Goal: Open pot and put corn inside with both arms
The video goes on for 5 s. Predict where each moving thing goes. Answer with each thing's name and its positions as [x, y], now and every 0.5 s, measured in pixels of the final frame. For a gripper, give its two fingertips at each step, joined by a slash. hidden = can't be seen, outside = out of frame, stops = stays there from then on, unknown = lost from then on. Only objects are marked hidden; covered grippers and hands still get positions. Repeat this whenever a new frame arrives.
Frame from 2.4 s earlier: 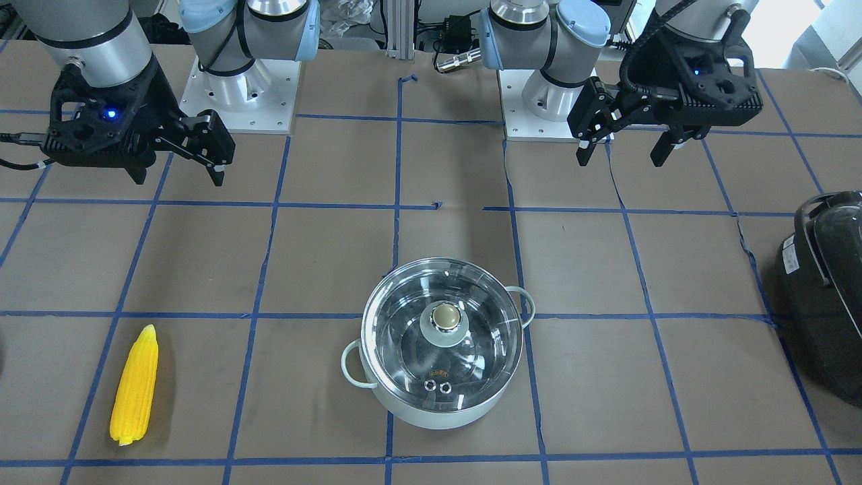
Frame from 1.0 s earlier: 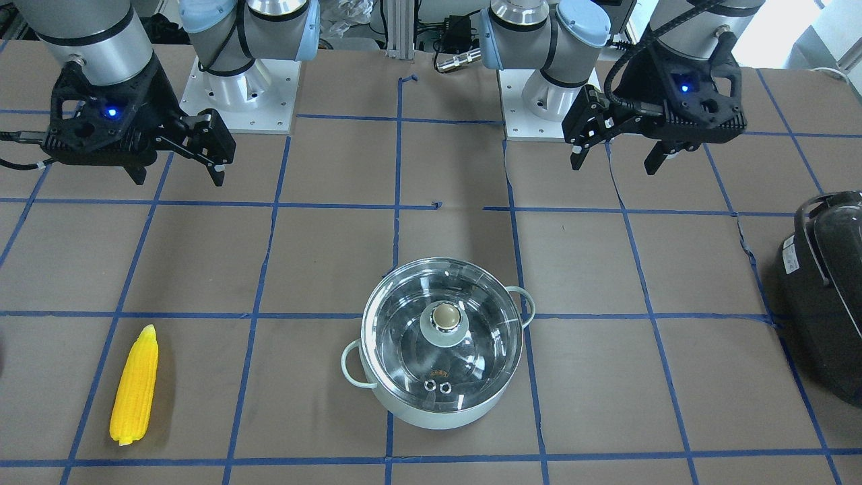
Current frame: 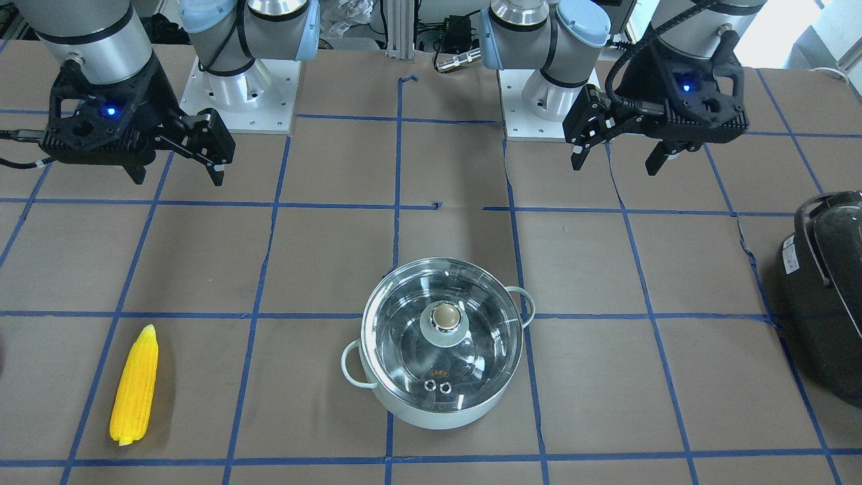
glass pot lid: [443, 333] [443, 333] [443, 333] [443, 333] [443, 333] [443, 333] [443, 333] [443, 333] [443, 333] [445, 329] [470, 323]
robot's left gripper: [645, 171]/[577, 167] [645, 170]/[577, 166] [644, 171]/[577, 166] [642, 186]/[575, 182] [559, 273]/[490, 268] [492, 322]/[432, 320] [470, 330]/[412, 330] [474, 322]/[417, 321] [473, 324]/[421, 323] [461, 325]/[430, 325] [473, 309]/[439, 308]
robot's right gripper: [218, 181]/[146, 179] [218, 181]/[146, 179] [218, 180]/[145, 179] [218, 180]/[145, 179] [218, 180]/[145, 178] [218, 180]/[145, 178] [218, 180]/[146, 178] [210, 188]/[139, 185] [152, 239]/[83, 230] [159, 299]/[96, 292] [165, 347]/[104, 343]

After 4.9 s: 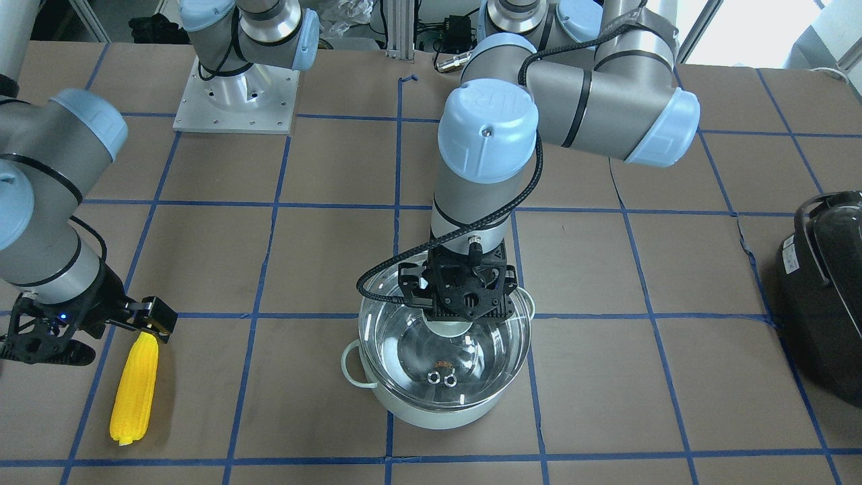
glass pot lid: [446, 326] [560, 310] [650, 329] [687, 343] [675, 344] stops
yellow corn cob: [135, 387] [135, 387] [135, 387] [135, 387] [132, 383] [155, 367] [280, 337] [355, 327] [391, 332] [428, 337] [434, 345]
robot's left gripper: [467, 315]/[433, 315] [574, 297]/[539, 299] [714, 325]/[684, 328] [711, 339]/[684, 341] [694, 340]/[669, 340] [692, 338]/[666, 338] [701, 331]/[657, 331] [652, 273]/[601, 273] [616, 197]/[562, 194] [611, 174]/[554, 170] [620, 161]/[559, 157]
robot's right gripper: [164, 335]/[103, 331] [157, 378]/[98, 375] [160, 385]/[110, 384] [170, 386]/[120, 385] [144, 392]/[122, 391] [166, 372]/[143, 369] [301, 331]/[277, 327] [395, 323]/[371, 319] [436, 330]/[413, 326] [448, 328]/[422, 324] [465, 326]/[406, 318]

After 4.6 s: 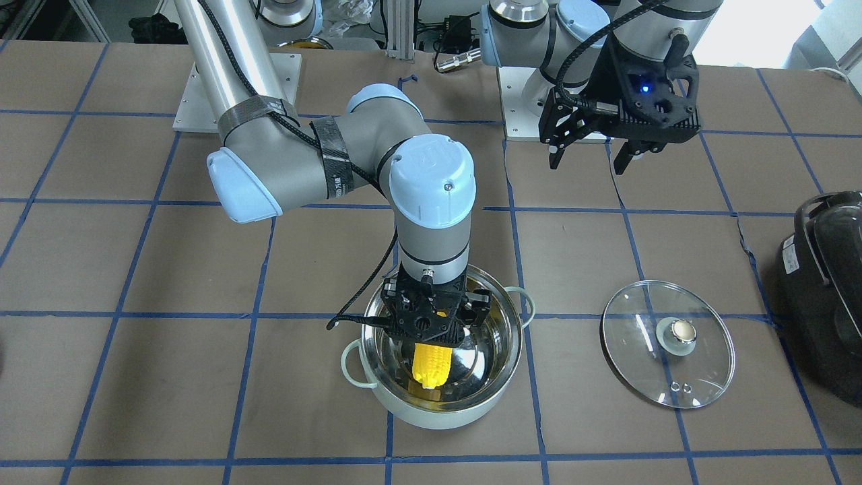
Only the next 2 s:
robot's left gripper: [613, 171]/[555, 166] [623, 160]/[559, 155] [627, 157]/[560, 153] [635, 156]/[566, 152] [640, 161]/[572, 155]
robot's right gripper: [452, 328]/[420, 323] [461, 326]/[401, 318] [345, 320]/[278, 309] [210, 236]/[137, 228] [215, 193]/[145, 189]

